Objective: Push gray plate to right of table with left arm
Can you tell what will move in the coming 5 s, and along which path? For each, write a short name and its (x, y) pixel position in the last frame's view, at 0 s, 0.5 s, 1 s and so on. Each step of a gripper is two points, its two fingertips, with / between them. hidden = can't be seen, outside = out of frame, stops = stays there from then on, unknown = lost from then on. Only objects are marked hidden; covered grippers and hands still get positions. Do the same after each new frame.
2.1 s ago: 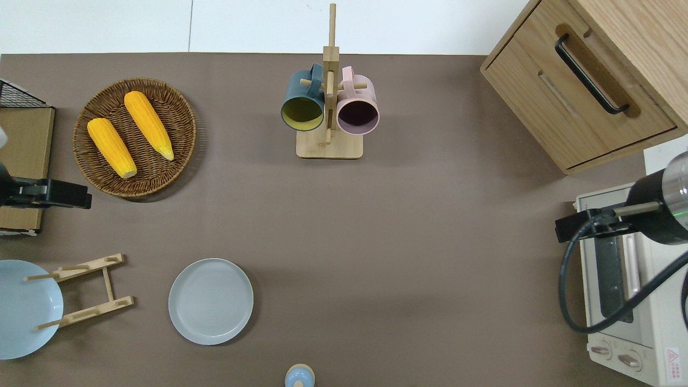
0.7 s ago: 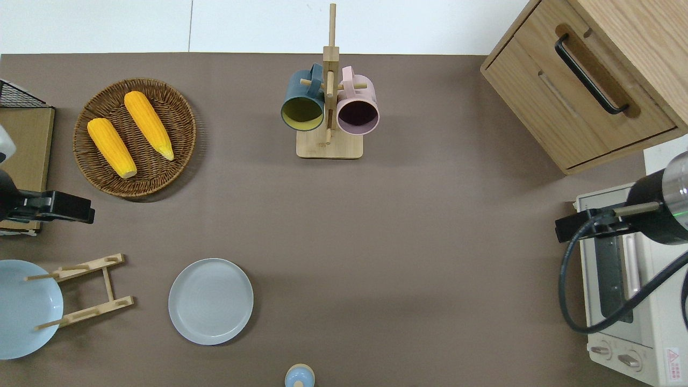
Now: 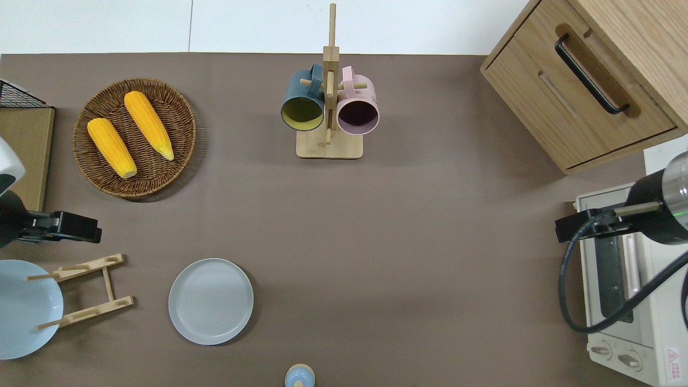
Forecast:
robot's left gripper: (102, 244)/(45, 245) (122, 264)/(70, 265) (143, 276)/(95, 277) (160, 286)/(116, 287) (168, 294)/(125, 295) (173, 297)/(132, 298) (181, 301)/(142, 301) (186, 302)/(147, 302) (189, 303)/(152, 303) (185, 302)/(181, 302) (183, 302)/(182, 302)

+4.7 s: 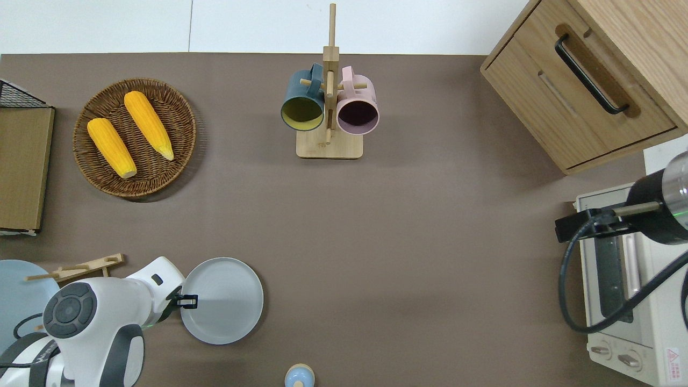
gray plate: (221, 301) (222, 301) (225, 298) (256, 293) (288, 288) (321, 284) (360, 283) (399, 282) (417, 282) stops
robot's left gripper: (183, 302)/(182, 302) (183, 302)/(182, 302) (186, 301)/(185, 301) (212, 294)/(211, 294) (246, 291)/(245, 291) (284, 291)/(284, 291) (330, 292)/(329, 292) (374, 296)/(373, 296) (380, 294)/(380, 294) (380, 296)/(380, 296) (383, 295)/(375, 298)

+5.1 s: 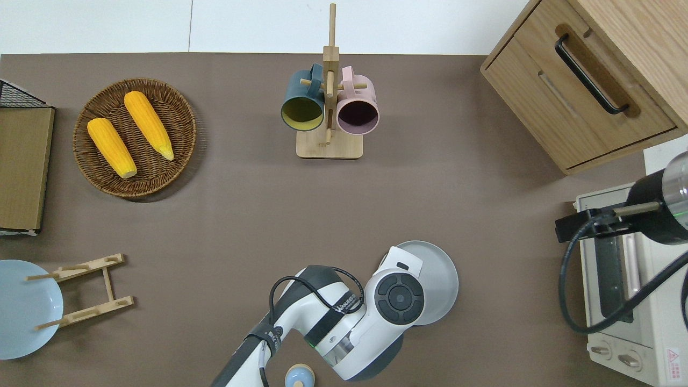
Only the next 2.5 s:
robot's left gripper: (386, 294)/(370, 299) (394, 286)/(357, 299) (367, 283)/(325, 292) (291, 270)/(243, 275) (222, 255)/(170, 257) (141, 231)/(82, 233)

